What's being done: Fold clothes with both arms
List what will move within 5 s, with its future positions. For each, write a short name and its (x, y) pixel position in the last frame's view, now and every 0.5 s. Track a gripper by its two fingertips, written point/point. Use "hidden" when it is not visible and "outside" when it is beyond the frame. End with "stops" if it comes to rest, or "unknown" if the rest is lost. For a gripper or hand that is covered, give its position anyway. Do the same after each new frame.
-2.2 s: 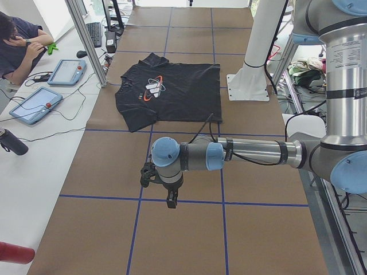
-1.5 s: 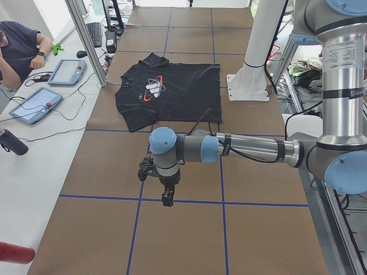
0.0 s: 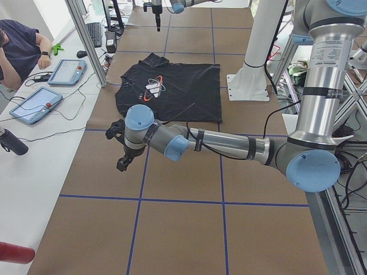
robot's right gripper: (159, 31)/(158, 26) (149, 49)/(149, 44) (149, 55)/(149, 50) (150, 55)/(150, 51) (151, 55)/(151, 52) (152, 55)/(152, 52) (153, 56)/(153, 54) (153, 56)/(153, 55) (153, 54)/(153, 54) (151, 54)/(151, 54) (149, 66)/(149, 66)

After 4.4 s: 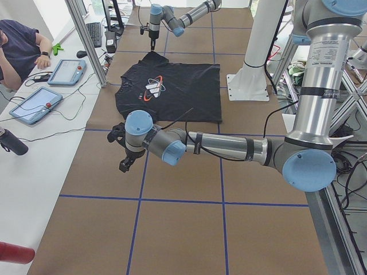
robot's left gripper: (127, 169)/(140, 154) (127, 170)/(140, 156) (126, 172)/(140, 157) (126, 168)/(139, 154) (120, 152)/(131, 138) (120, 141)/(127, 127) (124, 135)/(129, 123) (125, 132)/(129, 120) (127, 132)/(130, 124) (128, 133)/(130, 127) (129, 133)/(130, 129)
robot's right gripper: (151, 53)/(151, 53) (150, 63)/(150, 63) (149, 72)/(149, 72) (148, 76)/(149, 72) (145, 68)/(148, 61) (152, 55)/(152, 48) (159, 42)/(158, 35) stops

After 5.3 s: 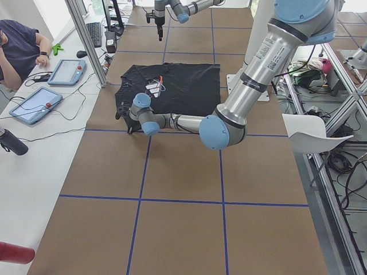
robot's left gripper: (129, 132)/(130, 129) (130, 130)/(130, 130) (132, 124)/(132, 123) (132, 108)/(132, 108) (140, 95)/(140, 95) (140, 92)/(140, 92) (139, 92)/(139, 88) (144, 98)/(146, 87) (163, 109)/(166, 96) (186, 115)/(189, 102) (207, 116)/(208, 103)
robot's right gripper: (160, 40)/(159, 34) (160, 40)/(159, 34) (160, 41)/(159, 34) (160, 41)/(159, 34) (160, 41)/(159, 35) (160, 41)/(159, 35) (160, 41)/(159, 35) (161, 45)/(161, 39) (176, 49)/(176, 43) (197, 50)/(197, 44) (208, 51)/(208, 45)

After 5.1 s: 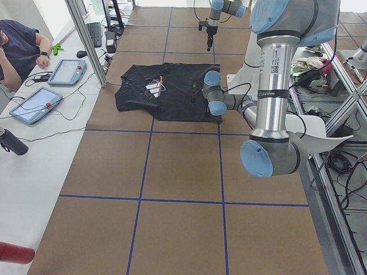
robot's left gripper: (208, 116)/(209, 104) (216, 122)/(217, 109) (219, 123)/(220, 112) (219, 120)/(220, 115) (220, 118)/(220, 117) stops
robot's right gripper: (209, 51)/(209, 45) (211, 51)/(211, 46) (212, 52)/(211, 46) (212, 52)/(211, 46) (212, 52)/(211, 46) (214, 58)/(214, 52) (216, 63)/(216, 57) (218, 64)/(217, 60) (219, 65)/(218, 61) (219, 66)/(218, 63) (218, 65)/(218, 65)

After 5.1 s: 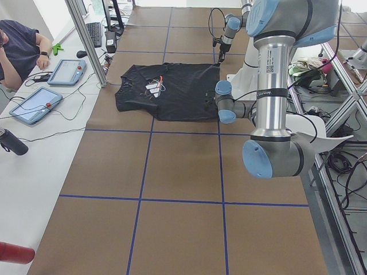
black printed T-shirt: (170, 92) (175, 90) (180, 89) (182, 90) (181, 92) (176, 91) (171, 91) (167, 91) stops
robot's left gripper: (220, 116)/(220, 116) (224, 109)/(224, 109) (234, 95)/(234, 95) (237, 90)/(237, 90) (207, 97)/(207, 97) (179, 99)/(179, 99) (164, 95)/(164, 95) (150, 102)/(150, 102) (140, 109)/(140, 108) (137, 114)/(137, 114) (137, 114)/(137, 114)
robot's right gripper: (218, 65)/(218, 65) (219, 60)/(219, 60) (225, 48)/(225, 48) (230, 43)/(230, 43) (210, 50)/(210, 50) (191, 46)/(191, 46) (175, 45)/(175, 44) (162, 47)/(162, 47) (154, 51)/(154, 51) (152, 55)/(153, 55) (152, 55)/(152, 55)

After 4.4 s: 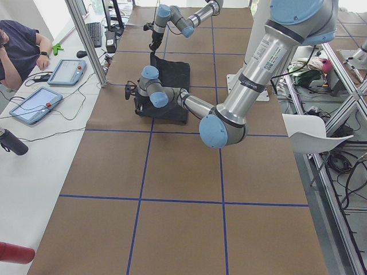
robot's left gripper: (137, 113)/(137, 113) (137, 114)/(137, 114) (137, 114)/(137, 112) (142, 117)/(146, 105) (158, 121)/(162, 108) (175, 122)/(178, 109) (179, 123)/(182, 110) (182, 124)/(184, 112) (183, 122)/(184, 115) (184, 119)/(184, 119) (176, 125)/(176, 125)
robot's right gripper: (152, 55)/(152, 54) (152, 55)/(152, 55) (152, 55)/(152, 54) (152, 54)/(156, 49) (160, 52)/(163, 47) (164, 53)/(166, 48) stops

